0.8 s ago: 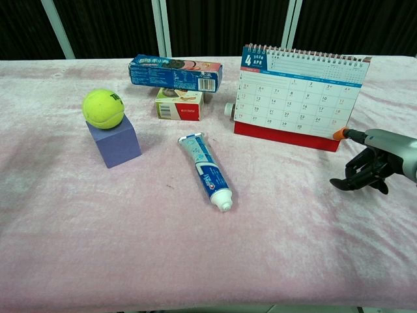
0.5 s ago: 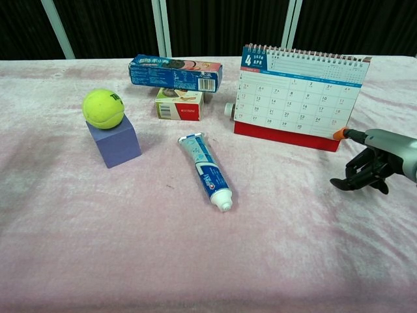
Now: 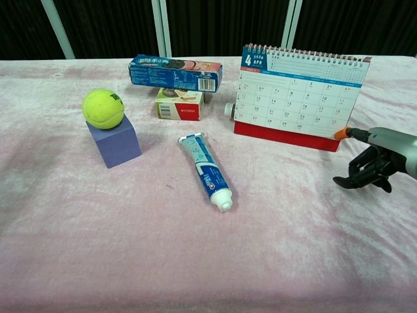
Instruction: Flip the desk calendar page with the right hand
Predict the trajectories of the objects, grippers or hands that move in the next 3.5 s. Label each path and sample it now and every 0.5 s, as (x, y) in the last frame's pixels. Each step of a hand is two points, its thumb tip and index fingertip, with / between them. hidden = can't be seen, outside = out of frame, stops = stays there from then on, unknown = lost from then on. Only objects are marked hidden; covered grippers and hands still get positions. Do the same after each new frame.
April desk calendar page: (299, 92) (299, 92) (297, 91) (296, 79) (306, 39) (311, 26) (308, 41) (306, 55)
right robot hand: (334, 179)/(335, 136) (334, 181)/(334, 137) (323, 172)/(323, 135) (310, 153)/(308, 123) (318, 84)/(316, 46) (340, 63)/(336, 8) (355, 87)/(346, 23) (360, 99)/(349, 38)

